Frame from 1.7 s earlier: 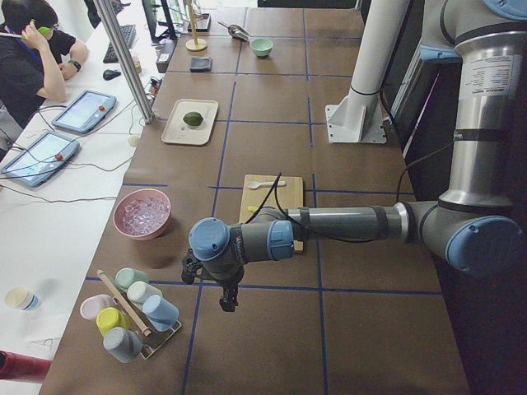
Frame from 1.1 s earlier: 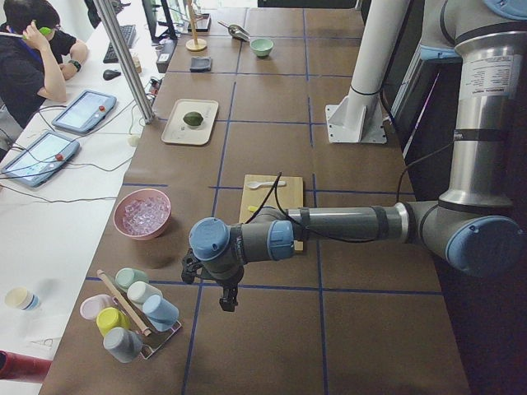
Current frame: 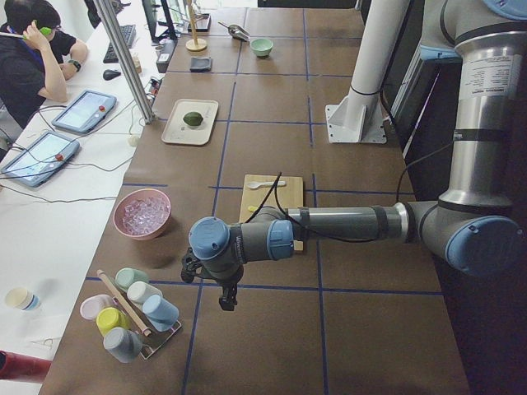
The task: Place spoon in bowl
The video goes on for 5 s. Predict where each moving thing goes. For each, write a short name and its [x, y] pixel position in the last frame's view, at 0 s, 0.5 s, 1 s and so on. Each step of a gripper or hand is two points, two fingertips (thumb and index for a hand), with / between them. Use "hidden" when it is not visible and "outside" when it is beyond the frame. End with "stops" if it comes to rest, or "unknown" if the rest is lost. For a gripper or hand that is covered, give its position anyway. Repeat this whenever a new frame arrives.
green bowl: [262, 48] [262, 48] [262, 48] [262, 48] [262, 48] [262, 48] [262, 48] [262, 48] [258, 46] [254, 43] [248, 48]
robot's right gripper: [266, 7]/[266, 2] [265, 7]/[266, 2] [265, 7]/[265, 1] [258, 4]/outside [256, 15]/[257, 10] [259, 31]/[259, 24] [260, 44]/[261, 38] [260, 47]/[261, 42] [263, 46]/[263, 45] [261, 41]/[261, 41] [250, 46]/[250, 46]

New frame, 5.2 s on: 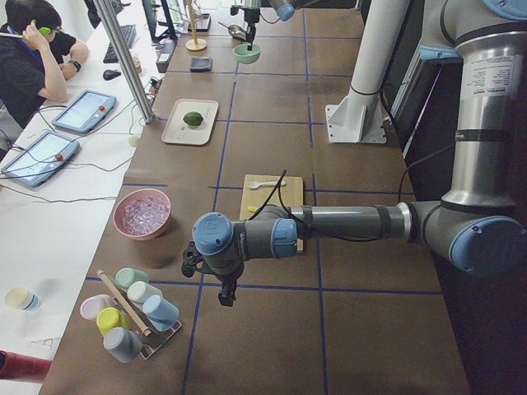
green bowl: [246, 53] [258, 89] [262, 112] [262, 113] [262, 113] stops
robot's left gripper: [233, 299]/[239, 268] [233, 300]/[239, 269] [234, 300]/[240, 270] [234, 301]/[240, 270] [234, 301]/[240, 270] [234, 301]/[240, 271] [234, 301]/[240, 270] [222, 278]/[231, 249] [237, 211]/[241, 187] [256, 180]/[256, 161] [265, 187]/[263, 169]
robot's right gripper: [250, 52]/[250, 52] [263, 88]/[263, 87] [266, 108]/[266, 108] [266, 111]/[266, 110] [266, 110]/[266, 110] [266, 109]/[266, 109] [264, 109]/[268, 104] [260, 97]/[265, 88] [248, 70]/[250, 61] [242, 42]/[242, 34] [246, 23]/[244, 17]

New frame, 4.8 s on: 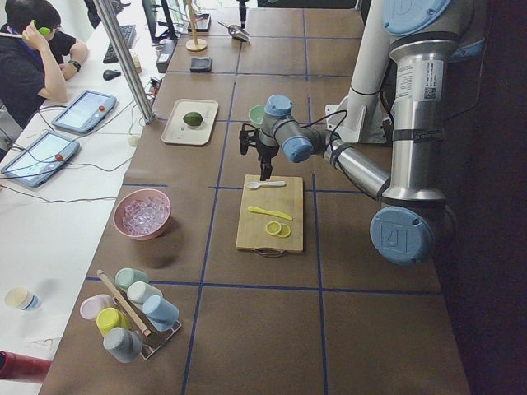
white spoon: [265, 184] [265, 184] [265, 184] [265, 184] [265, 184] [266, 183] [267, 181] [268, 157] [268, 128] [268, 109] [268, 110]
robot's left gripper: [262, 181]/[261, 162] [267, 193]/[265, 175] [269, 194]/[267, 178] [268, 194]/[266, 178] [268, 192]/[266, 178] [267, 190]/[266, 182] [268, 186]/[268, 183] [276, 158]/[275, 155] [273, 120]/[272, 118] [269, 113]/[269, 110] [270, 113]/[269, 111]
robot's right gripper: [244, 30]/[243, 23] [248, 20]/[246, 14] [249, 19]/[248, 13] stops

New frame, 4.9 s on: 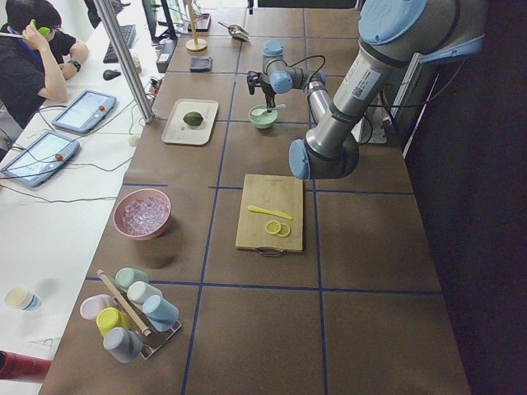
hand on the left: [25, 35]/[34, 21] [25, 35]/[33, 20] [25, 35]/[33, 20] [25, 35]/[34, 20] [25, 35]/[35, 21] [26, 35]/[35, 21] [25, 35]/[36, 22] [24, 34]/[36, 22] [24, 33]/[38, 23] [23, 36]/[41, 29] [22, 38]/[44, 34]
robot's left gripper: [270, 113]/[269, 111] [271, 114]/[270, 106] [271, 115]/[269, 101] [260, 134]/[262, 119] [240, 166]/[246, 148] [229, 212]/[238, 190] [222, 262]/[233, 236] [222, 294]/[231, 264] [224, 298]/[231, 267] [230, 303]/[236, 272] [231, 303]/[237, 272]
robot's right gripper: [252, 16]/[250, 10] [252, 16]/[250, 10] [254, 14]/[253, 8] [263, 6]/[261, 1] [266, 5]/outside [265, 5]/outside [261, 3]/outside stops

